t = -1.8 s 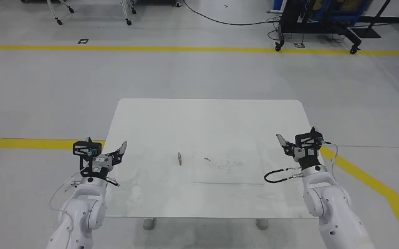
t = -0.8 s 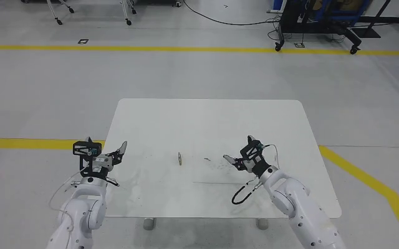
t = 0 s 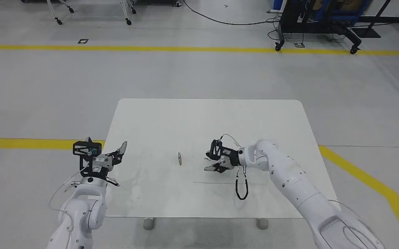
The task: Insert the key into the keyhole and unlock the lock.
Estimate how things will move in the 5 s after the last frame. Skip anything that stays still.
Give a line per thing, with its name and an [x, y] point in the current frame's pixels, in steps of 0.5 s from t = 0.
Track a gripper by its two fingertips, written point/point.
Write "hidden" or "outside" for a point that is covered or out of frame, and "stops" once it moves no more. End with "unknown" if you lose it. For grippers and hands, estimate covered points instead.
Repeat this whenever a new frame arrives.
small silver key: [208, 159] hidden [206, 151] [208, 150] [211, 149] [212, 149] [217, 146] [222, 143] [226, 139] [227, 133] [228, 128]
white paper sheet: [228, 161] [226, 162] [228, 156] [231, 156] [233, 156] [234, 157] [235, 162] [237, 167] stops
robot's left gripper: [89, 139]/[130, 143] [89, 139]/[130, 143] [89, 139]/[130, 143] [92, 136]/[133, 143] [141, 126]/[173, 152] [176, 129]/[197, 159] [185, 132]/[204, 162] [179, 125]/[202, 152] [156, 117]/[186, 138] [185, 128]/[190, 133] [188, 131]/[188, 134]
robot's right gripper: [205, 172]/[208, 155] [203, 160]/[204, 160] [206, 152]/[206, 152] [206, 151]/[206, 151] [213, 152]/[213, 152] [213, 150]/[213, 150] [215, 152]/[215, 152] [225, 143]/[225, 143] [226, 141]/[226, 141] [229, 131]/[229, 131] [229, 127]/[229, 127]

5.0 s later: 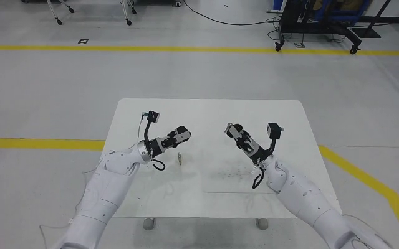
small silver key: [228, 128] [211, 137] [209, 138] [207, 139] stops
robot's left gripper: [188, 131]/[188, 134] [202, 141]/[204, 144] [204, 141]/[205, 143] [205, 143]/[205, 143] [204, 142]/[206, 143] [205, 144]/[207, 145] [206, 144]/[207, 144] [204, 142]/[204, 142] [202, 140]/[202, 140] [202, 140]/[203, 140] [204, 142]/[205, 143]
robot's right gripper: [229, 127]/[229, 127] [212, 135]/[212, 135] [207, 139]/[207, 139] stops

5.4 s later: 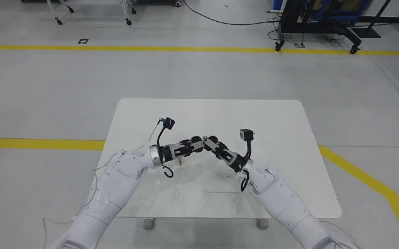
small silver key: [204, 140] [204, 140] [204, 140] [204, 140] [204, 140] [205, 141] [205, 143] [206, 144] [206, 144] [203, 140] [197, 133]

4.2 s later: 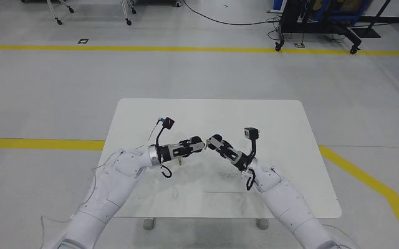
small silver key: [206, 144] [200, 137] [194, 131] [191, 127] [195, 133] [200, 143] [206, 157] [211, 168] [211, 170] [212, 171] [215, 167]
robot's left gripper: [203, 142]/[204, 144] [206, 145]/[207, 146] [205, 144]/[205, 144] [190, 129]/[190, 129] [197, 140]/[197, 140] [198, 141]/[198, 141] [205, 163]/[205, 163] [210, 169]/[210, 169] [210, 170]/[210, 170] [211, 172]/[211, 172] [210, 166]/[212, 165]
robot's right gripper: [210, 138]/[209, 138] [208, 139]/[208, 139] [209, 139]/[209, 139] [214, 144]/[210, 138] [221, 146]/[224, 135] [226, 140]/[231, 132] [224, 158]/[226, 151] [217, 161]/[217, 161] [213, 169]/[213, 169] stops

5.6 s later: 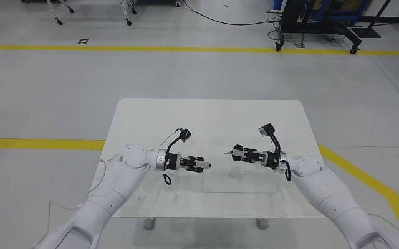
robot's left gripper: [204, 165]/[209, 164] [192, 150]/[204, 158] [161, 155]/[186, 167] [159, 152]/[185, 167] [176, 162]/[189, 167] [170, 161]/[188, 166] [171, 159]/[189, 162] [166, 157]/[196, 160] [179, 159]/[185, 160] [181, 158]/[183, 159] [177, 159]/[186, 160]

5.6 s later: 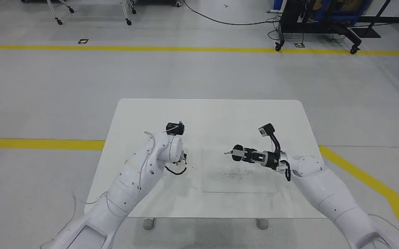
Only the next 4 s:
small silver key: [228, 153] [228, 153] [228, 153] [228, 153] [228, 153] [228, 153] [227, 152] [225, 151] [218, 144]
brass padlock: [178, 161] [178, 162] [177, 163] [176, 164] [179, 164] [186, 161] [190, 158] [196, 150] [196, 149]
robot's left gripper: [179, 157]/[180, 157] [179, 159]/[179, 159] [177, 159]/[180, 159] [177, 159]/[178, 160] [176, 159]/[176, 159] [186, 160]/[187, 160] [193, 156]/[193, 156] [195, 148]/[195, 148] [194, 145]/[194, 145]
robot's right gripper: [231, 152]/[231, 152] [231, 152]/[231, 152] [231, 152]/[231, 152] [231, 152]/[231, 152] [231, 152]/[231, 152] [231, 152]/[231, 152] [231, 152]/[231, 152] [231, 151]/[231, 151] [218, 141]/[218, 141]

